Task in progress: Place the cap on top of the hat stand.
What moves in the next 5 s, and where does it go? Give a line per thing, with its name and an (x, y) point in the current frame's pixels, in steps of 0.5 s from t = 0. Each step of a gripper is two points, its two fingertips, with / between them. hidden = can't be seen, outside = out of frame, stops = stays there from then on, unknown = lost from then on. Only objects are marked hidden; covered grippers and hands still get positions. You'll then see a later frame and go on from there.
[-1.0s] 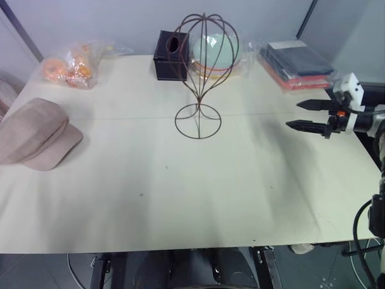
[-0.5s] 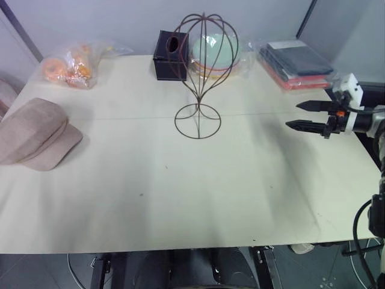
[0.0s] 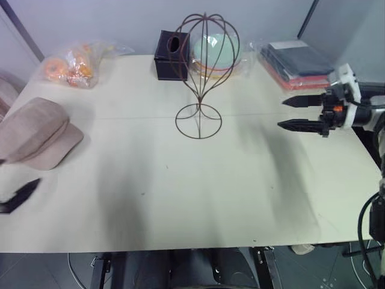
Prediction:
beige cap: (38, 132) (38, 132) (38, 132) (41, 126) hidden (221, 51) (221, 61) (214, 62) (216, 62) (213, 51) (209, 55)
left gripper: (7, 160)/(41, 178) (53, 144)/(84, 161) (63, 132)/(80, 146) (66, 129)/(70, 135) outside (200, 72)/(191, 95) (186, 86)/(191, 120) (136, 104)/(153, 130) (133, 102)/(150, 127) (130, 100)/(146, 123) (127, 95)/(143, 117)
right gripper: (282, 103)/(277, 124) (243, 131)/(254, 166) (243, 122)/(250, 155) (258, 108)/(261, 141) (301, 74)/(296, 105) (303, 84)/(293, 114) (279, 100)/(263, 130) (241, 105)/(228, 134) (209, 103)/(205, 120) (211, 83)/(213, 98) (221, 89)/(226, 101)

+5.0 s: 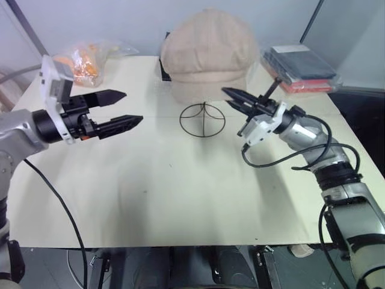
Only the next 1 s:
right gripper: (221, 89)/(226, 101) (229, 86)/(215, 119) (273, 107)/(262, 140)

